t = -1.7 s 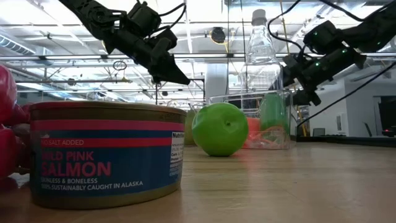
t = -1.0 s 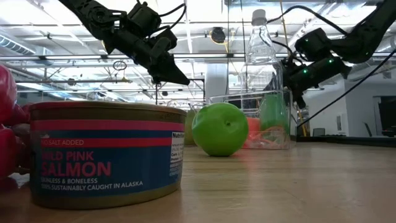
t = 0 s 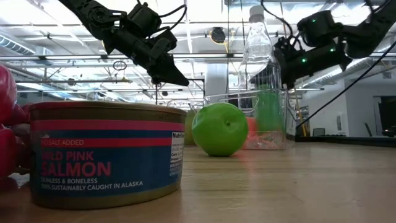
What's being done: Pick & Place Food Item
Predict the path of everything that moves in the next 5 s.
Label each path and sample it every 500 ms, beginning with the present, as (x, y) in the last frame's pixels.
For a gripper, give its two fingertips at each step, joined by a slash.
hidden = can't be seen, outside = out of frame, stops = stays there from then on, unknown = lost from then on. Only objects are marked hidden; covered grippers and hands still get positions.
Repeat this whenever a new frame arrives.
robot's left gripper: (190, 84)/(190, 83) (190, 84)/(190, 83) (190, 84)/(190, 83) (190, 84)/(190, 83) (190, 84)/(190, 83) (188, 86)/(189, 85) (188, 86)/(189, 85) (186, 88)/(187, 88) (196, 54)/(196, 53) (179, 86)/(178, 85) (196, 105)/(196, 105)
robot's right gripper: (250, 82)/(254, 86) (261, 76)/(265, 78) (260, 76)/(262, 74) (261, 79)/(262, 77) (261, 73)/(263, 73) (269, 37)/(271, 43) (260, 42)/(261, 45) (271, 72)/(271, 72) (283, 86)/(283, 86) (286, 94)/(286, 94) (289, 107)/(289, 107)

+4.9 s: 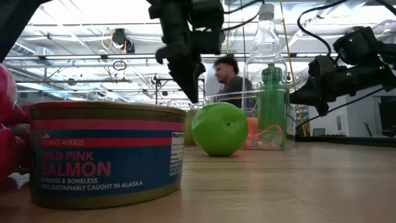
clear plastic bin with handles: (248, 121) (248, 121) (249, 121) (249, 121) (250, 121) (250, 121) (250, 121) (250, 121) (253, 121) (260, 120) (266, 120)
tall clear bottle: (265, 83) (265, 84) (264, 84) (263, 84) (262, 84) (262, 84) (262, 84) (262, 84) (266, 84) (273, 84) (279, 84)
green water bottle: (273, 107) (273, 107) (273, 107) (273, 107) (274, 107) (274, 107) (274, 107) (275, 107) (277, 107) (280, 107) (282, 107)
robot's left gripper: (195, 104)/(194, 104) (198, 104)/(198, 104) (203, 102)/(202, 102) (204, 102)/(203, 102) (200, 75)/(200, 75) (177, 107)/(177, 106) (195, 118)/(195, 118) (203, 113)/(203, 113) (209, 109)/(210, 109) (217, 106)/(217, 106) (228, 111)/(228, 111)
robot's right gripper: (289, 106)/(289, 106) (287, 104)/(287, 104) (285, 102)/(285, 102) (284, 101)/(284, 101) (285, 103)/(285, 103) (284, 99)/(284, 99) (283, 84)/(283, 84) (326, 109)/(326, 109) (307, 119)/(307, 119) (302, 122)/(302, 122) (301, 120)/(301, 120)

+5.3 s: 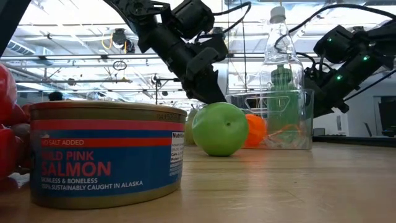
robot's left gripper: (230, 110)/(230, 110) (211, 108)/(211, 108) (218, 109)/(218, 109) (227, 109)/(227, 109) (232, 104)/(232, 104) (188, 59)/(188, 59) (144, 35)/(144, 35) (143, 38)/(142, 38) (141, 46)/(141, 46) (139, 51)/(139, 51) (140, 51)/(139, 51)
robot's right gripper: (300, 121)/(300, 121) (295, 105)/(295, 105) (293, 30)/(293, 30) outside outside outside outside outside (184, 32)/(183, 33) (186, 84)/(180, 83) (192, 107)/(189, 104)

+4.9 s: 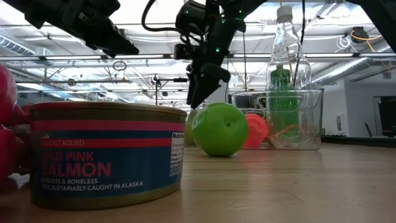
clear plastic bin: (196, 123) (195, 123) (192, 123) (190, 123) (189, 123) (187, 123) (187, 123) (187, 123) (190, 123) stops
robot's right gripper: (191, 106)/(188, 102) (187, 104)/(186, 103) (183, 103)/(183, 103) (174, 104)/(174, 104) (162, 94)/(162, 94) (182, 85)/(183, 87) (201, 101)/(200, 101) (198, 108)/(198, 108) (190, 104)/(190, 104) (191, 104)/(191, 104) (184, 99)/(184, 100)

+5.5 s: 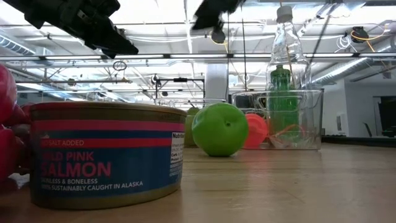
bunch of red grapes: (49, 139) (49, 139) (49, 139) (49, 139) (49, 139) (49, 139) (49, 139) (50, 139) (57, 129) (121, 25) (159, 31)
robot's left gripper: (139, 51)/(138, 50) (140, 47)/(140, 46) (144, 44)/(143, 43) (139, 20)/(138, 18) (104, 40)/(104, 40) (88, 97)/(64, 77) (83, 139)/(57, 132) (78, 144)/(64, 141) (80, 105)/(79, 105) (135, 5)/(135, 4) (165, 14)/(165, 14)
robot's right gripper: (191, 22)/(189, 34) outside outside (358, 29)/(358, 29) (358, 37)/(358, 37) (361, 47)/(360, 48) stops

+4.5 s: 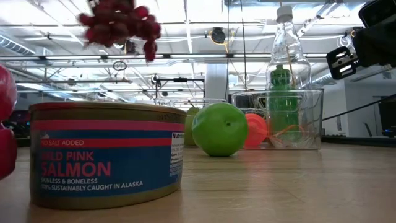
bunch of red grapes: (121, 25) (159, 31) (164, 87) (173, 118) hidden hidden hidden hidden hidden hidden hidden
robot's left gripper: (135, 5)/(135, 4) (165, 14)/(165, 14) (170, 72)/(170, 72) (178, 110)/(178, 110) (176, 122)/(178, 122) (165, 88)/(173, 79) outside outside outside (112, 42)/(112, 42) (109, 46)/(109, 46)
robot's right gripper: (360, 48)/(360, 48) (360, 48)/(360, 48) (359, 49)/(359, 49) (360, 48)/(359, 49) (360, 48)/(360, 49) (360, 48)/(359, 49) (360, 49)/(359, 49) (356, 51)/(355, 51) (352, 30)/(352, 31) outside outside

